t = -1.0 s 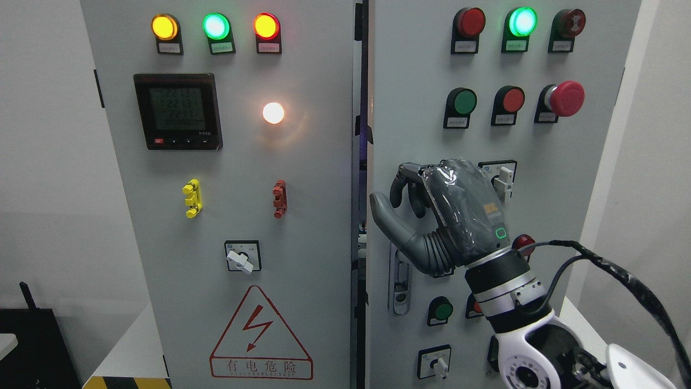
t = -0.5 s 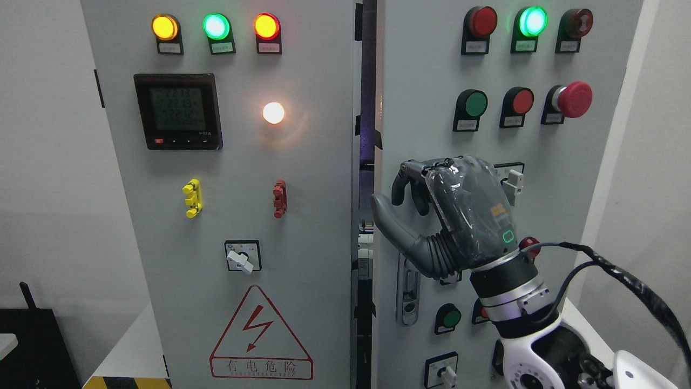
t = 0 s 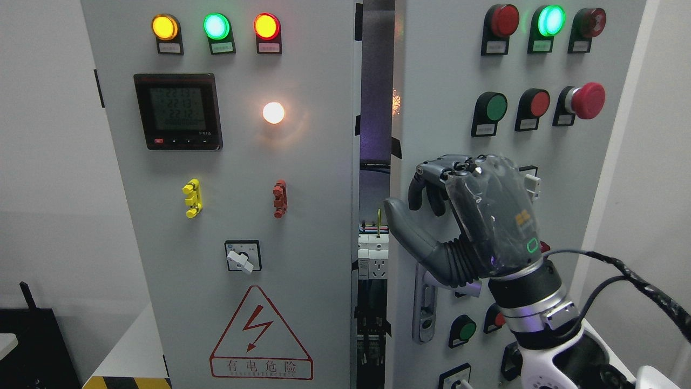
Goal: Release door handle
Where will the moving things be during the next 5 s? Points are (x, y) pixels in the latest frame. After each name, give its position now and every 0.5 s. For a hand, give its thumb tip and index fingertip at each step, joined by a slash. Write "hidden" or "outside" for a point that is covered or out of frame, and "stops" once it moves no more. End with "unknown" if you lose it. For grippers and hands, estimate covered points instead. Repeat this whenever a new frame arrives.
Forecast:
grey cabinet door with buttons and lever handle: (498, 192) (510, 192) (525, 192) stops
five-fingered robot hand: (390, 202)/(415, 206) (426, 200)/(450, 203) (478, 189)/(502, 192) (547, 187)/(561, 189) outside outside outside outside outside outside outside

